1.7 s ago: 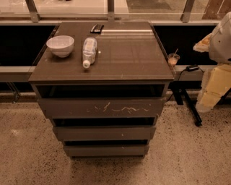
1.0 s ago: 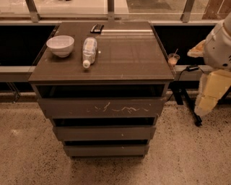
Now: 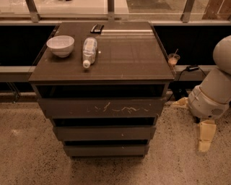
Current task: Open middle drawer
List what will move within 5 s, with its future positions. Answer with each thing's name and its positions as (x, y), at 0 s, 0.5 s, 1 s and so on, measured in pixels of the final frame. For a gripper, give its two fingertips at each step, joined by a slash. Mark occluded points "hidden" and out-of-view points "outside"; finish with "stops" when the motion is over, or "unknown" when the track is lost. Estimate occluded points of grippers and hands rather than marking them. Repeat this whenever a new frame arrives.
robot gripper: (171, 106)/(202, 152) (158, 114)/(189, 158) (146, 120)/(172, 165) (138, 124)/(159, 170) (140, 126)/(158, 171) (143, 127)/(157, 170) (146, 128)/(157, 169) (148, 128)/(157, 168) (146, 126)/(154, 163) (144, 123)/(151, 157) (142, 123)/(147, 150)

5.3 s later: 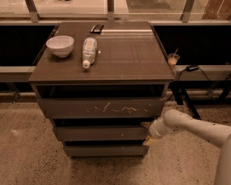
gray drawer: (104, 130) (104, 131) (103, 133) (104, 131) (104, 130) (104, 131) (103, 135) (103, 139) stops
robot gripper: (141, 124)/(143, 145) (140, 125)/(142, 140) (140, 128)/(142, 141) (141, 124)/(147, 150) (140, 123)/(146, 152) (138, 126)/(142, 148) (138, 131)/(140, 140) (139, 137)/(141, 144) (139, 137)/(142, 149) (138, 134)/(144, 153) (137, 130)/(145, 158)

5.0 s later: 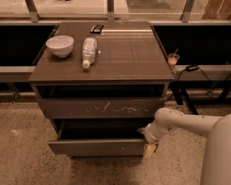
gray drawer: (104, 139) (104, 139) (104, 141) (104, 143) (104, 142) (104, 142) (104, 142) (104, 142) (104, 143) (103, 149) (103, 151)
robot gripper: (137, 130)/(145, 158) (137, 137)/(140, 152) (137, 142)/(139, 152) (136, 145)/(138, 153) (133, 139)/(136, 152) (133, 132)/(143, 162) (133, 133)/(145, 169) (131, 139)/(143, 174) (130, 145)/(139, 171) (132, 156)/(136, 169) (132, 160)/(136, 168)

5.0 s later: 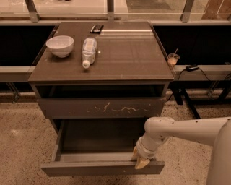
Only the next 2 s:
robot gripper: (132, 160)/(136, 168) (129, 154)/(135, 168) (127, 148)/(138, 172) (125, 143)/(141, 175) (125, 139)/(144, 178)

